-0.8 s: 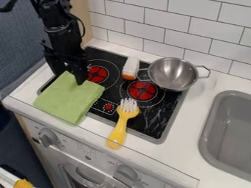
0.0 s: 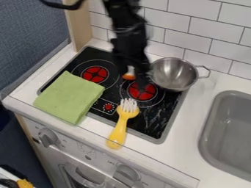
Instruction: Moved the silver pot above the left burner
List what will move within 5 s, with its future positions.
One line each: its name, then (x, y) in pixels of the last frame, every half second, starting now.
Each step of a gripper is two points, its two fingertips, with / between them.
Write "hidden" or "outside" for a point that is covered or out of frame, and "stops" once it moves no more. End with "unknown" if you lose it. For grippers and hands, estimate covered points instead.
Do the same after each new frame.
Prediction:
silver pot: (173, 74) (174, 73) (175, 71) (176, 70) (178, 68) (180, 67) (174, 71) (146, 54) (115, 34) (92, 38) (88, 48)
white and orange toy sushi: (131, 68) (131, 68) (131, 68) (131, 68) (131, 68) (131, 68) (128, 68) (120, 68) stops
black robot gripper: (122, 75)/(142, 89) (141, 77)/(157, 89) (159, 79)/(171, 90) (178, 81)/(185, 90) (184, 80)/(190, 88) (187, 77)/(192, 85) (182, 79)/(187, 85) (159, 51)/(162, 56) (129, 27)/(132, 31) (104, 31)/(107, 35) (101, 46)/(104, 49)

